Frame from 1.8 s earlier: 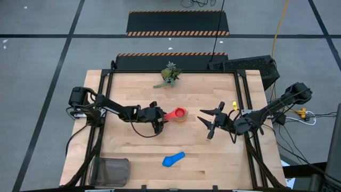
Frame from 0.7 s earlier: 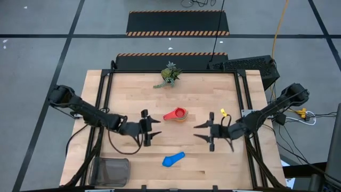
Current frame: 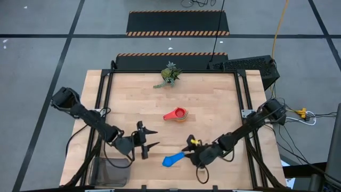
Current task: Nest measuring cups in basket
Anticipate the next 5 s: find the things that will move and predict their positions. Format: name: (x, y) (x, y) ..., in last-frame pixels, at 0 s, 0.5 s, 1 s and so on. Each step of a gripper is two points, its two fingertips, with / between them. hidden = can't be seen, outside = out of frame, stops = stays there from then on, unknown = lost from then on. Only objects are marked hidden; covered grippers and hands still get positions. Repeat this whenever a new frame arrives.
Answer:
blue measuring cup: (173, 159) (173, 159) (173, 159) (172, 159) (170, 159) (170, 159) (173, 144) (178, 127) (176, 129) (171, 136) (168, 134)
robot's left gripper: (158, 132)/(160, 142) (161, 139)/(162, 149) (161, 138)/(162, 147) (161, 137)/(163, 147) (161, 137)/(162, 146) (161, 139)/(162, 149) (158, 134)/(161, 144) (157, 123)/(161, 133) (169, 124)/(170, 135) (175, 132)/(173, 144) (174, 135)/(172, 146)
robot's right gripper: (184, 156)/(182, 151) (187, 156)/(184, 155) (186, 156)/(183, 156) (183, 154)/(181, 154) (182, 154)/(182, 154) (182, 158)/(182, 158) (184, 149)/(184, 149) (190, 133)/(190, 133) (187, 138)/(187, 138) (182, 146)/(182, 146) (179, 143)/(179, 143)

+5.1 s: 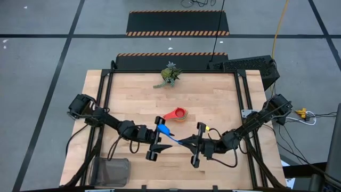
blue measuring cup: (167, 133) (166, 134) (163, 126) (161, 119) (162, 121) (162, 123) (163, 124) (163, 124) (165, 121) (174, 112) (182, 106)
robot's left gripper: (174, 136)/(172, 146) (176, 143)/(176, 143) (176, 135)/(176, 135) (167, 120)/(167, 120) (161, 125)/(161, 125) (161, 128)/(161, 128) (161, 128)/(161, 129) (161, 128)/(161, 128) (162, 124)/(162, 127) (160, 119)/(161, 126) (163, 115)/(164, 123)
robot's right gripper: (179, 142)/(179, 142) (178, 141)/(178, 141) (182, 134)/(184, 130) (179, 124)/(182, 117) (169, 121)/(171, 114) (164, 124)/(164, 118) (163, 122)/(163, 119) (163, 120)/(163, 120) (166, 118)/(166, 118) (176, 111)/(176, 111) (188, 103)/(188, 103)

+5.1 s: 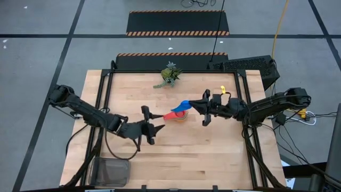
robot's left gripper: (164, 116)/(165, 125) (164, 118)/(165, 128) (167, 121)/(167, 130) (172, 117)/(169, 118) (175, 111)/(172, 112) (176, 112)/(174, 114) stops

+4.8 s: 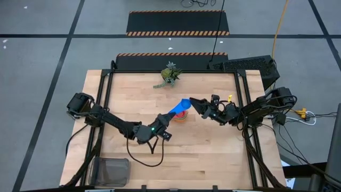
blue measuring cup: (181, 106) (180, 110) (179, 114) (178, 117) (173, 116) (169, 115) (174, 113) (176, 113) stops
robot's left gripper: (176, 112)/(175, 113) (175, 112)/(175, 112) (175, 117)/(175, 117) (174, 121)/(174, 121) (162, 111)/(162, 111) (161, 117)/(161, 117) (167, 114)/(167, 114) (169, 113)/(169, 113) stops
robot's right gripper: (190, 102)/(189, 99) (192, 99)/(195, 94) (197, 99)/(203, 92) (200, 99)/(205, 92) (199, 103)/(203, 95) stops

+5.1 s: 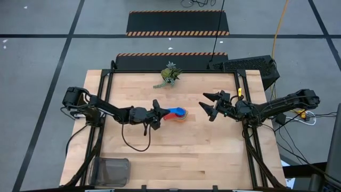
robot's left gripper: (170, 111)/(170, 112) (170, 111)/(170, 112) (170, 111)/(170, 111) (175, 112)/(175, 112) (175, 111)/(175, 114) (175, 112)/(175, 120) (172, 116)/(172, 122) (170, 115)/(172, 124) (171, 111)/(178, 122) (172, 112)/(178, 122) (172, 117)/(174, 122)

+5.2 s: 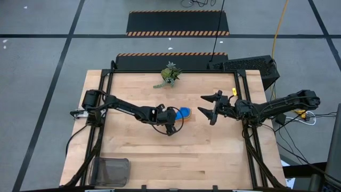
robot's left gripper: (172, 117)/(174, 121) (171, 115)/(175, 124) (164, 114)/(168, 125) (164, 119)/(162, 129) (166, 116)/(164, 124) (165, 114)/(164, 122) (166, 116)/(165, 125) (167, 115)/(167, 124) (168, 115)/(167, 125) (168, 115)/(167, 125) (170, 117)/(170, 127)
robot's right gripper: (198, 107)/(201, 97) (198, 107)/(201, 97) (197, 108)/(200, 98) (198, 108)/(201, 98) (198, 108)/(201, 98) (192, 112)/(195, 103) (187, 105)/(188, 102) (186, 105)/(186, 105) stops

